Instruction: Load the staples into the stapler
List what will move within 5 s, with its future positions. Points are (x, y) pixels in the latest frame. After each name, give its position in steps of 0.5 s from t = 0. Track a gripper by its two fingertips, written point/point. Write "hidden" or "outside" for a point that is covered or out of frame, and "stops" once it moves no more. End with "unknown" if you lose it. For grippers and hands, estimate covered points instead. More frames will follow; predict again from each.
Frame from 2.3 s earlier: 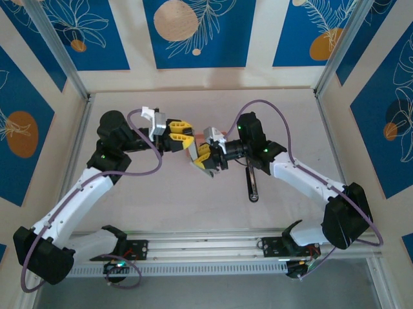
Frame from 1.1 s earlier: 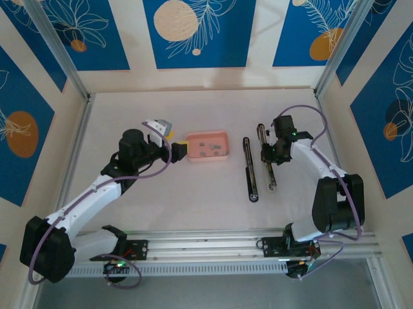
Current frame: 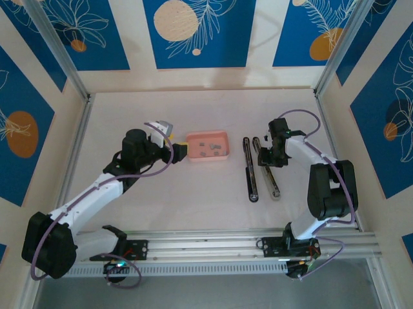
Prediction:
strip of staples: (212, 146) (212, 146) (212, 146) hidden (208, 151) (208, 151) (208, 151) (210, 151) (211, 151) (211, 151) (211, 158)
robot's left gripper: (174, 136)/(188, 144) (172, 138)/(186, 144) (171, 149)/(186, 151) (179, 149)/(193, 149) (176, 147)/(191, 146) (177, 161)/(189, 154) (185, 163)/(195, 154) (187, 160)/(197, 153) stops
robot's right gripper: (262, 164)/(270, 164) (238, 144)/(250, 144) (221, 146)/(235, 147) (218, 148)/(229, 150) (210, 156)/(223, 157) (209, 126)/(222, 124) (203, 135)/(214, 134) (205, 144)/(215, 143) (208, 147)/(219, 145) (208, 133)/(220, 131) (209, 150)/(220, 148)

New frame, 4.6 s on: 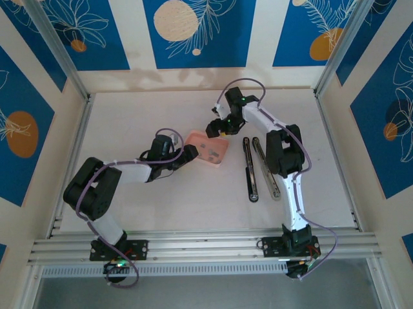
pink tray: (206, 148) (209, 154) (210, 160) (211, 166) (212, 171) stops
strip of staples: (211, 151) (210, 160) (211, 167) (212, 174) (212, 180) (212, 180) (212, 180) (213, 179) (213, 177) (216, 168) (247, 176)
strip of staples: (199, 154) (199, 157) (201, 162) (203, 168) (205, 172) stops
robot's left gripper: (187, 160)/(198, 153) (188, 158)/(199, 152) (193, 165)/(205, 159) (188, 172)/(199, 167) (169, 172)/(184, 169) (163, 177)/(178, 174) (162, 178)/(177, 175) (163, 178)/(178, 175) (163, 178)/(178, 175) (166, 174)/(181, 173) (180, 170)/(195, 171)
robot's right gripper: (208, 137)/(220, 135) (210, 152)/(221, 151) (214, 172)/(226, 171) (221, 166)/(235, 165) (211, 172)/(222, 174) (209, 176)/(218, 179) (210, 176)/(217, 178) (211, 175)/(217, 177) (212, 175)/(215, 175) (216, 162)/(219, 162) (247, 172)/(250, 172)

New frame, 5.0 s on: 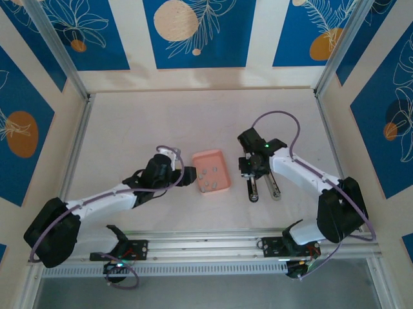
strip of staples: (247, 176) (256, 180) (255, 183) (258, 186) (258, 188) (254, 189) (253, 186) (251, 186) (250, 187) stops
robot's right gripper: (246, 172)/(250, 171) (255, 178)/(259, 178) (252, 182)/(256, 182) (260, 185)/(264, 186) (260, 189)/(263, 189) (256, 191)/(259, 191) (253, 181)/(256, 181) (251, 182)/(254, 182) (252, 185)/(255, 185) stops

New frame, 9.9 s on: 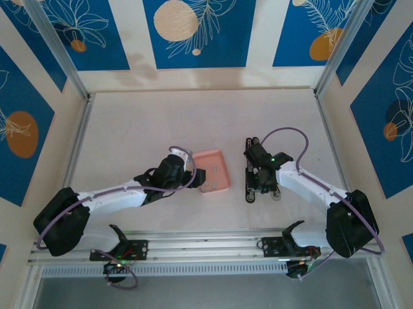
black stapler: (249, 171) (249, 171) (249, 171) (249, 171) (249, 171) (244, 157) (238, 144) (236, 138) stops
strip of staples: (250, 191) hidden (250, 191) hidden hidden hidden (237, 155) stops
robot's left gripper: (188, 170)/(204, 173) (188, 170)/(204, 173) (188, 170)/(203, 173) (187, 171)/(202, 174) (186, 171)/(202, 174) (187, 166)/(204, 169) (186, 160)/(203, 164) stops
robot's right gripper: (253, 188)/(258, 188) (253, 193)/(257, 193) (250, 186)/(260, 187) (247, 191)/(257, 192) (248, 192)/(255, 192) (245, 179)/(250, 180) (235, 154)/(241, 154) (253, 155)/(267, 156) (265, 171)/(279, 174) (265, 174)/(273, 175) (262, 174)/(267, 175)

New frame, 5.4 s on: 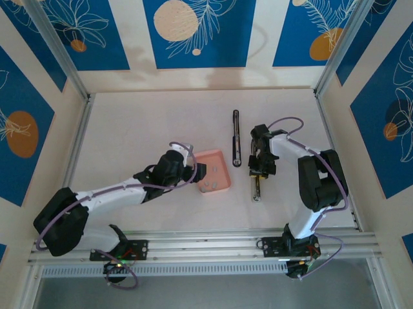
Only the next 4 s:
robot's left gripper: (187, 162)/(203, 166) (186, 162)/(202, 165) (181, 165)/(197, 167) (171, 169)/(186, 168) (163, 169)/(178, 167) stops
robot's right gripper: (254, 176)/(258, 177) (248, 171)/(254, 172) (243, 165)/(252, 166) (212, 162)/(221, 162) (198, 167)/(207, 167) (201, 170)/(209, 170) (202, 171)/(207, 171) stops

